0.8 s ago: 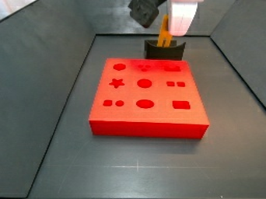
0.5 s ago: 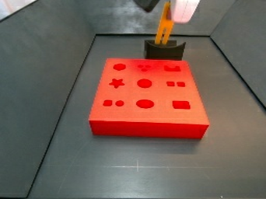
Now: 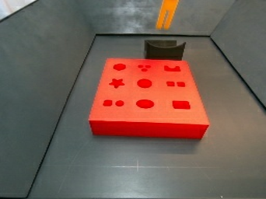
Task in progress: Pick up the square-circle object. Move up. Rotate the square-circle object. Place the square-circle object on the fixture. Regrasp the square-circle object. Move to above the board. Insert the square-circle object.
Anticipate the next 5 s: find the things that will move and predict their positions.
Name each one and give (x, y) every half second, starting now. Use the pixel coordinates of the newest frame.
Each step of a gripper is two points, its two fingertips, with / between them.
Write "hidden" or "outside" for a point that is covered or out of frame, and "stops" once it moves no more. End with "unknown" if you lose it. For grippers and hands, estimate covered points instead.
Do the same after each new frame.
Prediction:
orange two-pronged square-circle peg: (168, 7) (172, 0) (157, 0) (141, 0) (127, 0) (128, 0) (131, 1) (132, 4) (132, 7) (132, 12) (129, 27)
gripper: (175, 1)/outside outside outside outside outside outside outside outside outside outside (137, 6)/outside

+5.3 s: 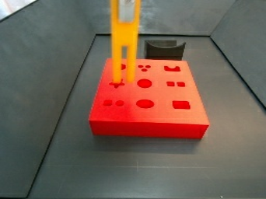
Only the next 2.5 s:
orange two-pronged square-circle peg: (125, 39) (120, 49) (115, 59) (111, 68) (114, 72) (117, 77)
gripper: (128, 24)/(127, 17) (110, 39)/(113, 29) (113, 53)/(116, 43) (112, 59)/(114, 49) (113, 59)/(115, 49) (118, 65)/(121, 55)

